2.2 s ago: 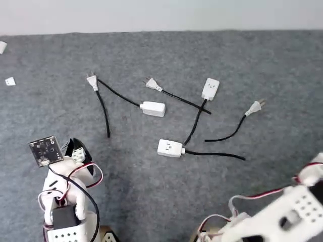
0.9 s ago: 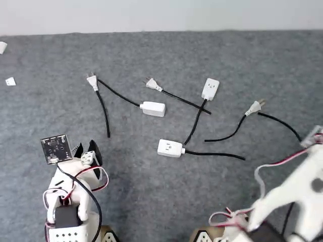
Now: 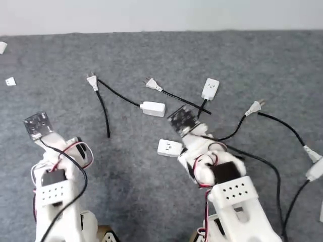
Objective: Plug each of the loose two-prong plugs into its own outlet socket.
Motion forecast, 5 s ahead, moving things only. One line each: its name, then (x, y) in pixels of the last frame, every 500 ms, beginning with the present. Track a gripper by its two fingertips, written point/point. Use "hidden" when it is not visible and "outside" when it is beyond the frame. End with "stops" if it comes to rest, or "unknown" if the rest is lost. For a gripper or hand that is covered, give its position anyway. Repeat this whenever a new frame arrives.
right gripper: (196, 155)/(208, 147) (203, 163)/(216, 152) (206, 161)/(219, 149) (209, 159)/(221, 147) (208, 158)/(216, 150) (216, 155)/(220, 152) (215, 159)/(222, 151) (225, 168)/(234, 157) (230, 172)/(239, 161) (230, 172)/(238, 162) (235, 173)/(239, 169)

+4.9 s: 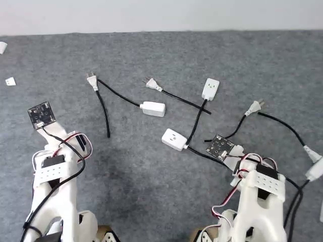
white outlet socket with black cord: (190, 148) (190, 148) (191, 147) (192, 147) (197, 154) (207, 174) (210, 181) (210, 181) (210, 182) (208, 182) (204, 176)
right gripper: (235, 173)/(239, 169) (234, 173)/(238, 169) (231, 163)/(235, 158) (229, 152)/(233, 148) (218, 143)/(224, 137) (197, 136)/(205, 126) (209, 162)/(217, 148) (226, 192)/(231, 172) (228, 199)/(230, 179) (227, 199)/(229, 181) (220, 194)/(226, 178)

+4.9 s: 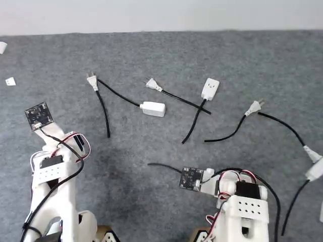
white outlet socket with black cord: (204, 183) (201, 149) (185, 114) (172, 125) (172, 130) (172, 133) stops
white two-prong plug with black cord: (241, 123) (241, 123) (241, 123) (241, 123) (241, 123) (241, 123) (241, 123) (241, 123) (241, 122) (245, 124) (264, 139)
right gripper: (222, 199)/(226, 182) (212, 171)/(223, 159) (186, 141)/(202, 134) (167, 143)/(184, 142) (181, 140)/(200, 138) (203, 135)/(222, 135) (237, 127)/(253, 136) (248, 111)/(262, 121) (249, 107)/(260, 115) (253, 106)/(262, 113) (273, 120)/(282, 127)

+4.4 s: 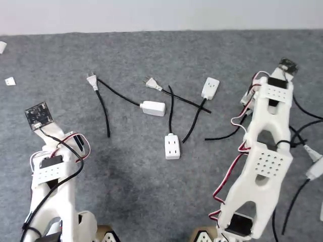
white two-prong plug with black cord: (242, 121) (260, 136) (279, 150) (290, 174) (289, 188) (289, 189) (289, 190) (289, 190) (289, 190) (290, 188) (293, 184)
right gripper: (249, 103)/(258, 110) (269, 118)/(278, 124) (288, 132)/(297, 138) (294, 149)/(304, 155) (294, 165)/(306, 171) (297, 193)/(309, 197) (297, 205)/(306, 202) (299, 207)/(305, 203) (299, 206)/(304, 203) (302, 203)/(306, 199) (309, 194)/(313, 191)

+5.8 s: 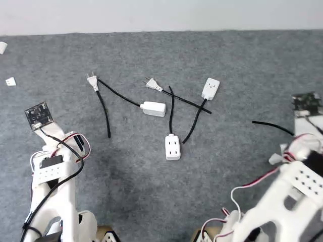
white two-prong plug with black cord: (293, 157) (247, 136) (237, 137) (233, 138) stops
right gripper: (296, 155)/(301, 153) (264, 142)/(271, 140) (255, 149)/(264, 141) (249, 152)/(260, 142) (246, 152)/(256, 141) (244, 152)/(253, 141) (245, 149)/(253, 140) (245, 151)/(254, 141) (246, 153)/(255, 142) stops

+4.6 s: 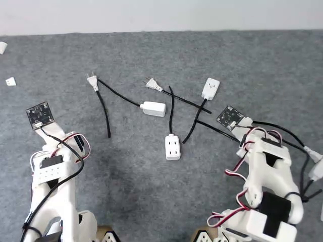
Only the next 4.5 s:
white two-prong plug with black cord: (234, 138) (234, 137) (235, 130) (226, 102) (165, 105) (138, 112) (111, 118) (116, 125) (152, 104) (173, 100)
left gripper: (74, 141)/(80, 137) (74, 141)/(80, 137) (74, 141)/(80, 137) (76, 141)/(81, 137) (83, 142)/(89, 141) (88, 146)/(95, 148) (94, 151)/(100, 154) (94, 151)/(101, 155) (92, 147)/(98, 149) (82, 140)/(88, 138)
right gripper: (248, 153)/(254, 145) (248, 152)/(255, 144) (248, 146)/(255, 139) (235, 128)/(244, 122) (182, 133)/(190, 126) (154, 138)/(163, 131) (127, 143)/(135, 136) (125, 146)/(133, 139) (149, 132)/(159, 129) (166, 128)/(176, 128)

